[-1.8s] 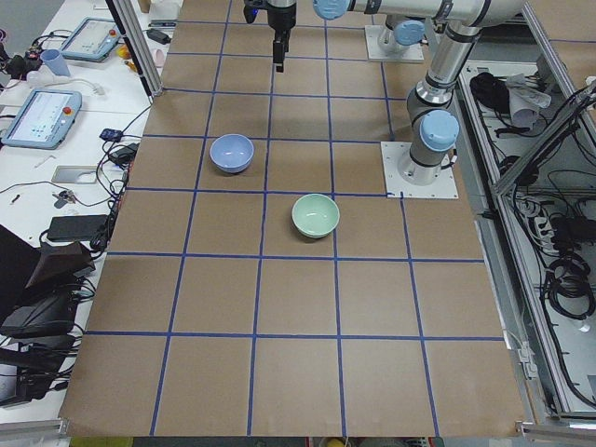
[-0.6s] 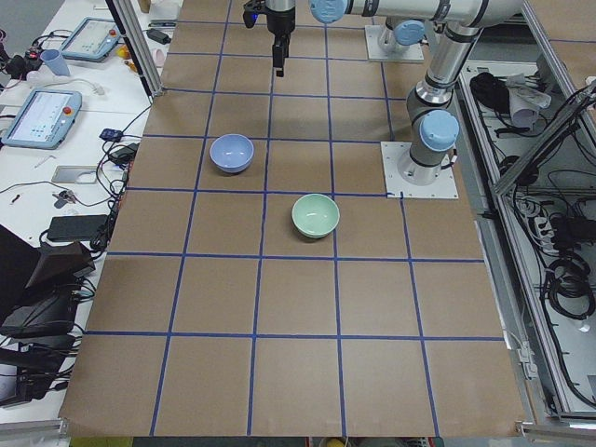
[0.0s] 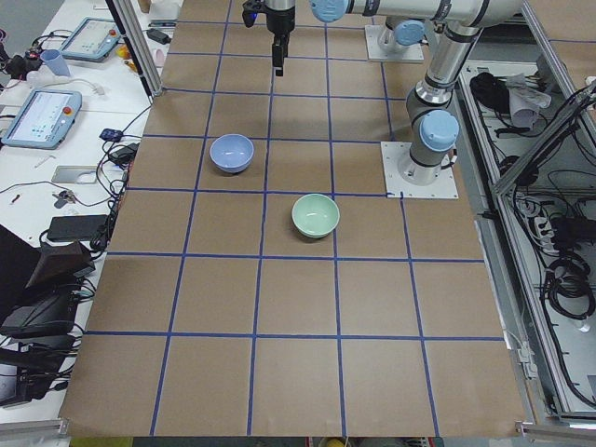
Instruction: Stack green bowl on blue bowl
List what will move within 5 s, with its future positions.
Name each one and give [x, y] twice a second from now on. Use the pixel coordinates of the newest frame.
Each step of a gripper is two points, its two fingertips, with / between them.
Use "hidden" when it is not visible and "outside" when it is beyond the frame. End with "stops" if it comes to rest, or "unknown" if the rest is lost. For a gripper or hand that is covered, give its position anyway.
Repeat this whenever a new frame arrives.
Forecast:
black robot gripper: [279, 76]/[277, 66] [280, 102]/[277, 92] [280, 127]/[277, 117] [281, 155]/[279, 145] [284, 192]/[283, 182] [291, 218]/[290, 207] [299, 236]/[300, 224] [308, 253]/[309, 239] [312, 256]/[314, 241] stops

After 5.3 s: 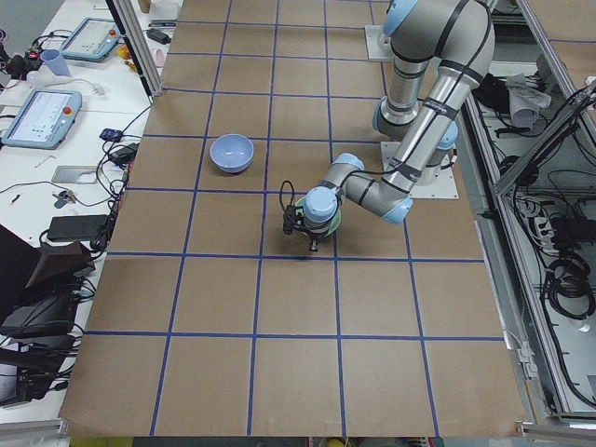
green bowl: [318, 216] [311, 210] [304, 203] [293, 191] [268, 164] [254, 154] [240, 144] [233, 142] [230, 145] [230, 148] [231, 151]
black robot gripper: [314, 250]/[314, 246] [306, 245]/[306, 240] [298, 240]/[298, 235] [285, 227]/[286, 223] [259, 194]/[259, 191] [249, 184]/[249, 181] [238, 174]/[238, 170] [233, 171]/[232, 167] [229, 171]/[228, 167] stops

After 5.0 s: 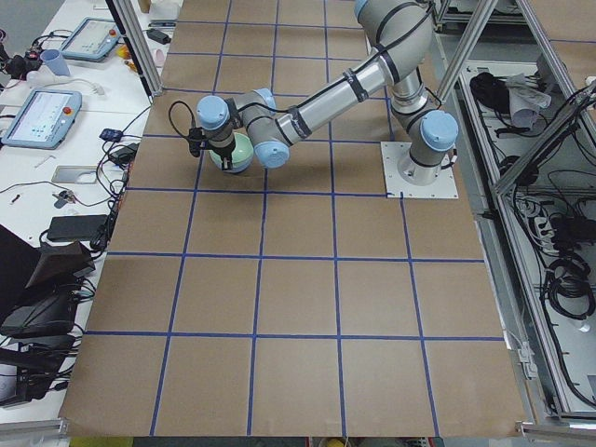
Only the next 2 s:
black robot gripper: [227, 170]/[228, 163] [233, 147]/[231, 140] [242, 126]/[237, 119] [254, 109]/[250, 102] [266, 93]/[263, 85]

